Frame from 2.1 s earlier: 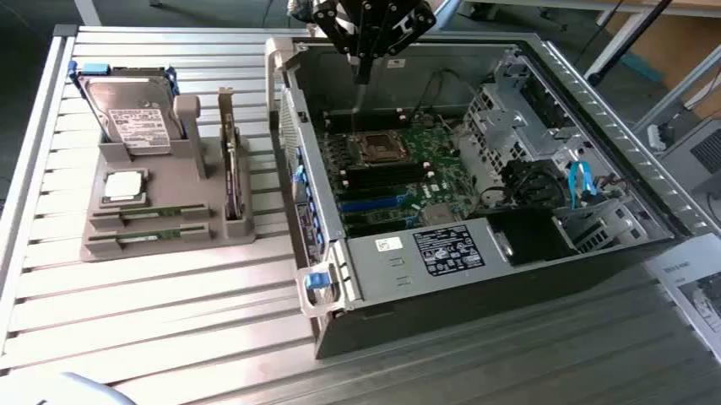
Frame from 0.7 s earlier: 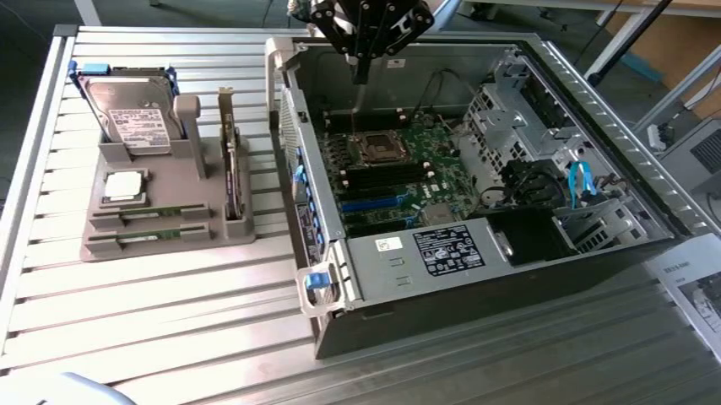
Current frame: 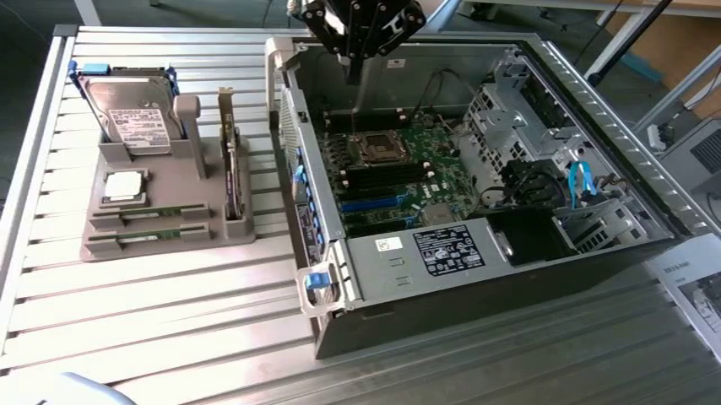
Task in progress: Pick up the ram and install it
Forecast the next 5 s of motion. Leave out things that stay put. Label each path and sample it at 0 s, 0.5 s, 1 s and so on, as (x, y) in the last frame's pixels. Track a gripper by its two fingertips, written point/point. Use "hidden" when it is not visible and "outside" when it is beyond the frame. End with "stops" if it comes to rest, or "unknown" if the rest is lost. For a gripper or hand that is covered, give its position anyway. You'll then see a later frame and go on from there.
gripper: (352, 81)/(351, 81) (345, 82)/(344, 82) (333, 82)/(332, 82) (321, 83)/(320, 83) (308, 83)/(308, 83) (296, 84)/(296, 84) (285, 84)/(285, 84) (273, 85)/(273, 85) (260, 85)/(260, 85) (247, 86)/(246, 86) (233, 86)/(232, 86)

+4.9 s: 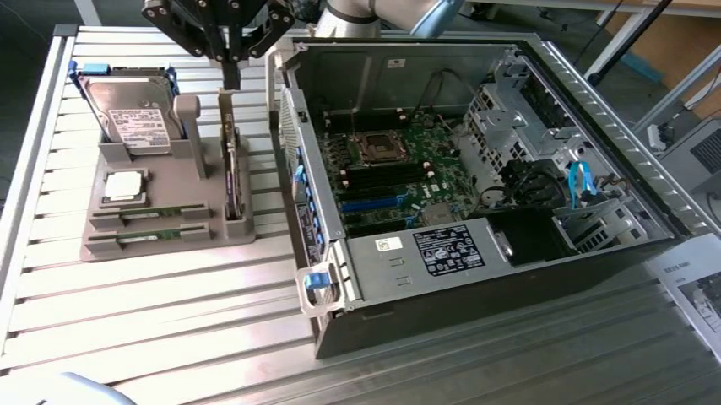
gripper: (235, 86)/(235, 86) (221, 87)/(221, 87) (207, 88)/(207, 88) (193, 88)/(193, 88) (177, 89)/(177, 89) (163, 89)/(162, 89) (148, 90)/(148, 90) (138, 90)/(137, 90) stops

